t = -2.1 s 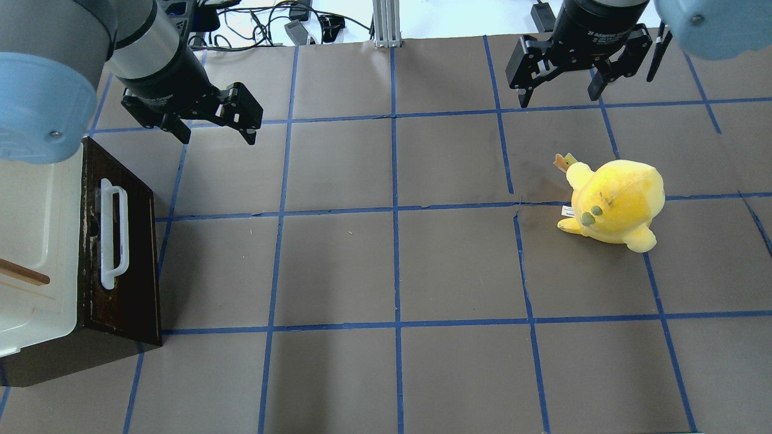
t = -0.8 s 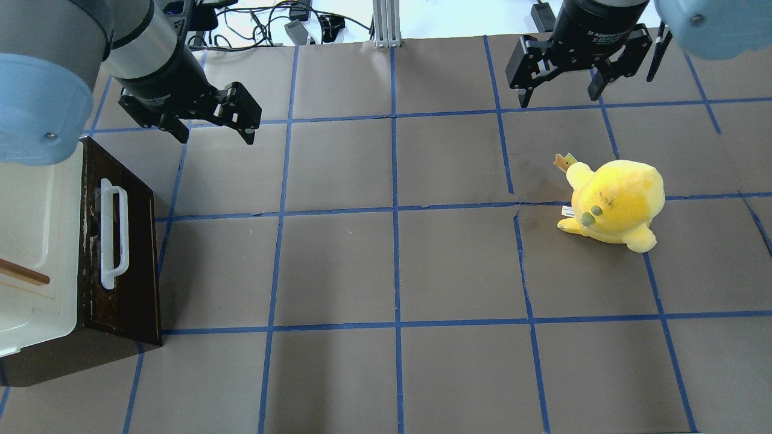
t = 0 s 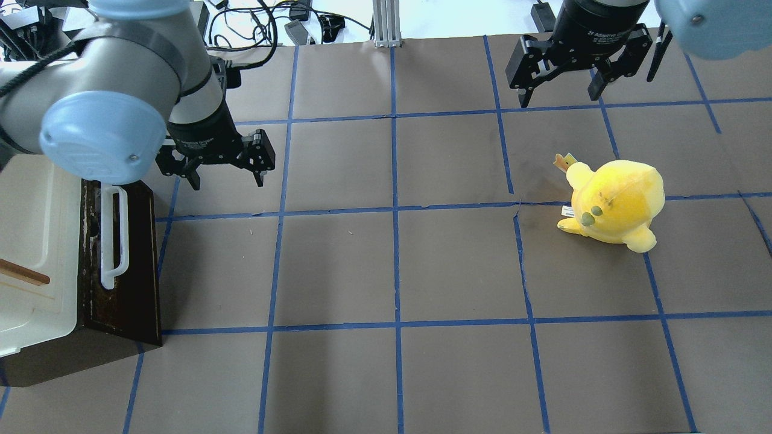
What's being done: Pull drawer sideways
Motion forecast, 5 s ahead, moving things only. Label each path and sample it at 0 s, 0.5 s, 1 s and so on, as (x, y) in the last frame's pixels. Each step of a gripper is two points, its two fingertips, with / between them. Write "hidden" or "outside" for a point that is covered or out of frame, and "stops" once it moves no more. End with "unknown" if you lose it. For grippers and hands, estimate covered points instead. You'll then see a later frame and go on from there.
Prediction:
robot's left gripper: (201, 185)/(258, 181) (180, 223)/(234, 223) (148, 226)/(197, 237) (125, 218)/(167, 241) (117, 207)/(155, 234) (117, 209)/(153, 234) (112, 211)/(147, 233) (111, 216)/(138, 233) (116, 222)/(125, 229) stops

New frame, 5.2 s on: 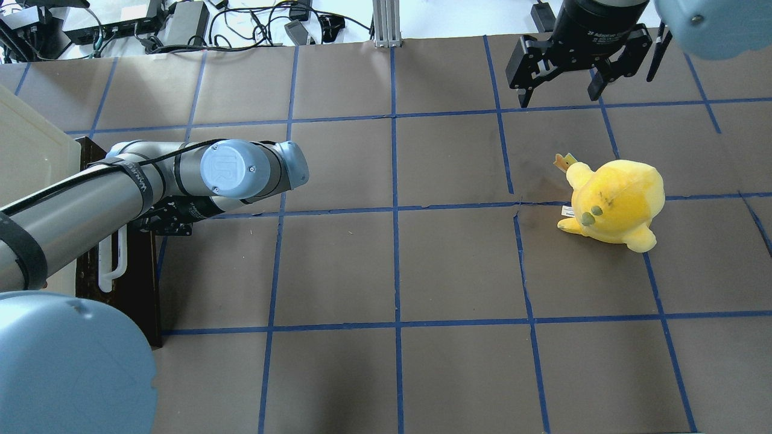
dark wooden drawer with white handle: (66, 244) (68, 244) (69, 244) (71, 243) (75, 243) (78, 243) (80, 242) (82, 242) stops
robot's left gripper: (113, 224)/(122, 230) (116, 223)/(124, 230) (117, 224)/(126, 230) (119, 224)/(127, 230) (121, 223)/(130, 230) (128, 221)/(136, 227) (129, 221)/(137, 228) (130, 221)/(138, 228) (134, 220)/(142, 227) stops

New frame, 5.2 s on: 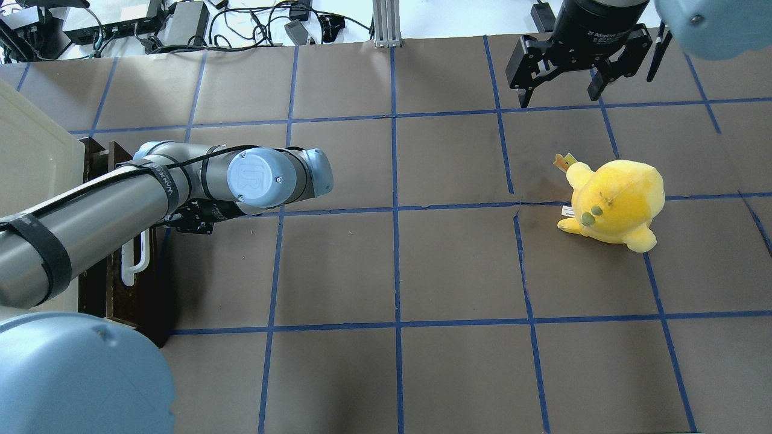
dark wooden drawer with white handle: (87, 240) (88, 239) (89, 239) (90, 238) (93, 235) (96, 235) (104, 235) (110, 235) (114, 235) (118, 235) (122, 234)
robot's left gripper: (137, 217)/(145, 224) (138, 216)/(146, 223) (138, 217)/(146, 223) (140, 215)/(148, 221) (141, 210)/(149, 216) (146, 211)/(154, 217) (154, 211)/(162, 217) (161, 210)/(169, 217) (167, 209)/(174, 216) (171, 208)/(178, 215) (175, 208)/(182, 214)

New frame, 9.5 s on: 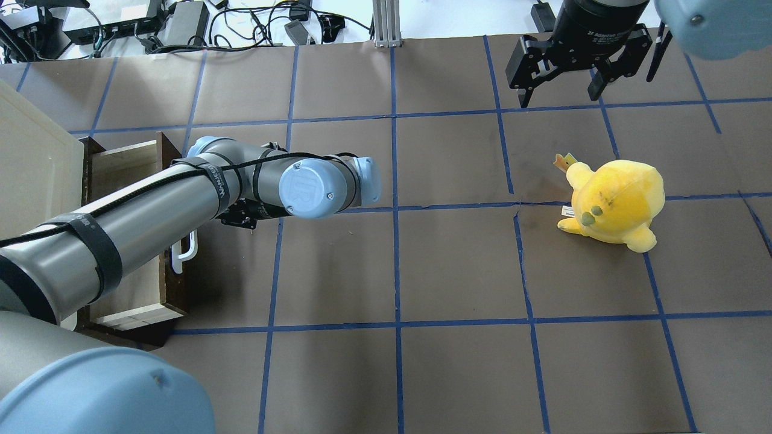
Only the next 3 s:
robot's left gripper: (185, 206)/(192, 212) (186, 204)/(193, 211) (175, 191)/(203, 215) (181, 182)/(229, 206) (194, 186)/(257, 198) (175, 173)/(241, 177) (160, 159)/(225, 160)

